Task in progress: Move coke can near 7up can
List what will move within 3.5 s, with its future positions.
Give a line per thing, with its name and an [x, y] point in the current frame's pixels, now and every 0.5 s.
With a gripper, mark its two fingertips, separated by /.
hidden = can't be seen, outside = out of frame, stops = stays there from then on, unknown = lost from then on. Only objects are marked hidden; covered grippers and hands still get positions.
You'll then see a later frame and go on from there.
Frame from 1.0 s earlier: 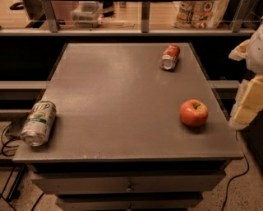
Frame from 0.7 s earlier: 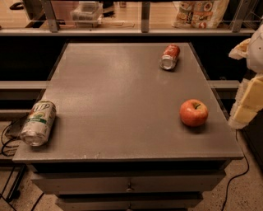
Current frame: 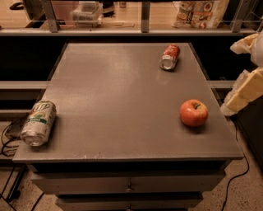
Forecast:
7up can: [39, 123] [39, 123] [39, 123] [41, 123] [48, 123] [64, 122] [81, 121] [93, 121]
robot gripper: [224, 111]/[232, 48] [216, 100]/[229, 41] [214, 97]/[229, 39] [204, 90]/[223, 37] [188, 80]/[211, 35] [179, 75]/[209, 37] [170, 71]/[206, 41] [165, 69]/[204, 44]

